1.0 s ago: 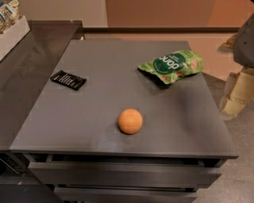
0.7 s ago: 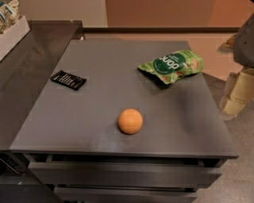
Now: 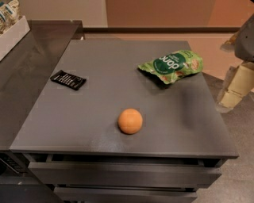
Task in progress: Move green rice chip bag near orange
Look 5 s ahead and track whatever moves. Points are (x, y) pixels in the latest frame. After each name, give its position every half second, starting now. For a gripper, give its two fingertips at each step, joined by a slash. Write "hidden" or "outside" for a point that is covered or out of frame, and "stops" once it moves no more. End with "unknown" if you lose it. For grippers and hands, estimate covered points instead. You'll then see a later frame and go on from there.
green rice chip bag: (173, 66) (173, 66) (173, 66) (173, 66) (173, 66) (173, 66) (173, 66) (172, 66) (171, 67) (167, 68) (164, 72)
robot gripper with beige fingers: (222, 109)/(222, 48) (211, 102)/(218, 48) (204, 95)/(216, 48) (199, 89)/(215, 49) (196, 86)/(213, 52) (193, 83)/(210, 52) (189, 81)/(203, 54) (185, 79)/(195, 56) (182, 75)/(188, 60) (182, 70)/(184, 65) (181, 71)/(182, 66)

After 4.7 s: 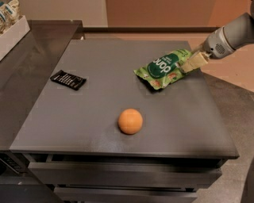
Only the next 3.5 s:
green rice chip bag: (166, 68) (163, 74) (159, 81) (155, 89) (152, 93) stops
orange: (130, 121) (130, 121) (130, 121) (130, 121) (131, 125) (135, 136) hidden hidden
robot gripper with beige fingers: (181, 70)/(183, 65) (180, 72)/(182, 67) (177, 78)/(179, 72) (173, 85)/(175, 79) (171, 88)/(173, 82) (170, 90)/(172, 80) (172, 95)/(177, 71) (174, 100)/(183, 64)

